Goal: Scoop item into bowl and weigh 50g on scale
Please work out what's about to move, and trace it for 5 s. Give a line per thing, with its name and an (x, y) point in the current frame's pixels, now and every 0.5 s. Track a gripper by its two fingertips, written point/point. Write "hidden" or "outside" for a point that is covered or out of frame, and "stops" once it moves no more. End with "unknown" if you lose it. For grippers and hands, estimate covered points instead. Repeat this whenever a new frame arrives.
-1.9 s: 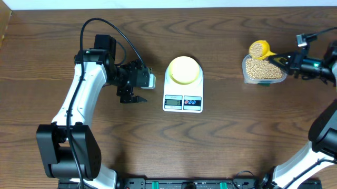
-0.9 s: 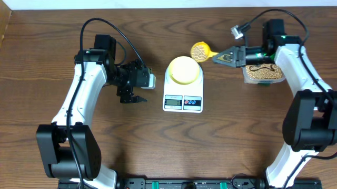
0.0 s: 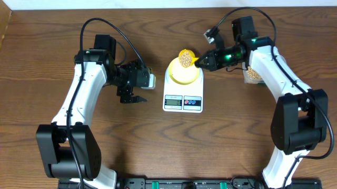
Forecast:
yellow measuring scoop: (189, 59) (192, 55) (189, 60) (186, 62) (183, 65) (184, 59) (186, 54) hidden (278, 64) (275, 66) (274, 64)
robot's right gripper: (195, 64)/(195, 64) (198, 61)/(198, 61) (195, 67)/(195, 67) (192, 69)/(192, 69) (190, 69)/(190, 69) (186, 67)/(186, 67) (205, 53)/(205, 53) (275, 59)/(275, 59) (277, 65)/(277, 65) (274, 64)/(276, 64) (275, 62)/(275, 62)

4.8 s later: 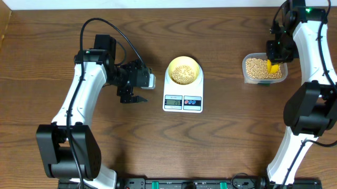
robot's right gripper: (273, 63)/(277, 63) (276, 59)/(277, 59) (278, 56)/(281, 56) (279, 61)/(279, 61) (281, 57)/(281, 57) (285, 54)/(285, 54) (283, 56)/(286, 57) (271, 60)/(296, 66) (277, 57)/(292, 62) (285, 54)/(300, 61) (279, 59)/(287, 62)

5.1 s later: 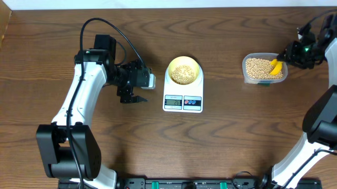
yellow measuring scoop: (277, 66) (277, 66) (274, 66) (270, 66) (267, 66) (267, 65) (267, 65) (271, 64) stops
robot's right gripper: (278, 58)/(285, 60) (282, 61)/(282, 61) (273, 64)/(273, 64) (269, 64)/(269, 64) (266, 64)/(266, 64) (267, 70)/(267, 70) (271, 68)/(271, 68) (276, 68)/(276, 68) (279, 67)/(279, 67) (279, 67)/(279, 67) (279, 69)/(279, 69)

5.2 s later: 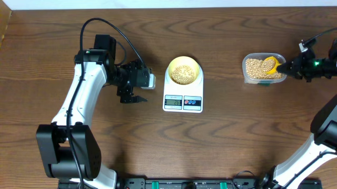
yellow measuring scoop: (272, 65) (271, 67) (273, 63) (275, 57) (274, 55) (270, 58) (272, 65) (275, 65) (276, 63) (273, 58) (266, 51)
robot's right gripper: (278, 69)/(278, 69) (277, 70)/(277, 70) (285, 68)/(285, 68) (284, 63)/(284, 63) (283, 61)/(283, 61) (275, 65)/(275, 65) (279, 66)/(279, 66) (280, 68)/(280, 68) (278, 65)/(278, 65) (279, 62)/(279, 62) (275, 56)/(275, 56)

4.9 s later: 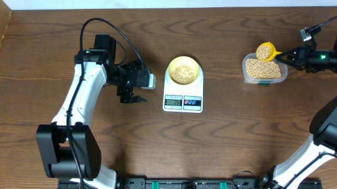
yellow measuring scoop: (269, 52) (252, 48) (225, 49) (205, 50) (190, 56) (185, 62) (188, 63) (186, 65) (184, 65) (183, 65) (184, 56)
robot's right gripper: (276, 57)/(276, 57) (260, 53)/(260, 53) (230, 54)/(230, 54) (214, 54)/(214, 54) (197, 60)/(197, 60) (192, 65)/(192, 65) (196, 67)/(196, 67) (195, 69)/(195, 69) (191, 69)/(191, 69) (191, 68)/(191, 68) (192, 60)/(192, 60)

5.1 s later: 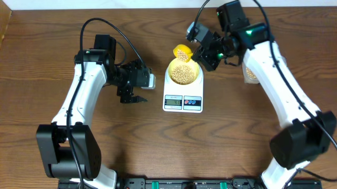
yellow measuring scoop: (185, 54) (187, 53) (189, 52) (190, 51) (190, 51) (189, 51) (189, 51) (190, 51) (194, 50) (211, 41) (225, 33)
robot's right gripper: (193, 58)/(193, 58) (195, 58)/(195, 58) (198, 57)/(198, 57) (198, 57)/(198, 57) (198, 57)/(198, 57) (198, 57)/(198, 57) (198, 56)/(198, 56) (200, 55)/(200, 55) (199, 57)/(199, 57) (208, 48)/(208, 48) (237, 36)/(237, 36)

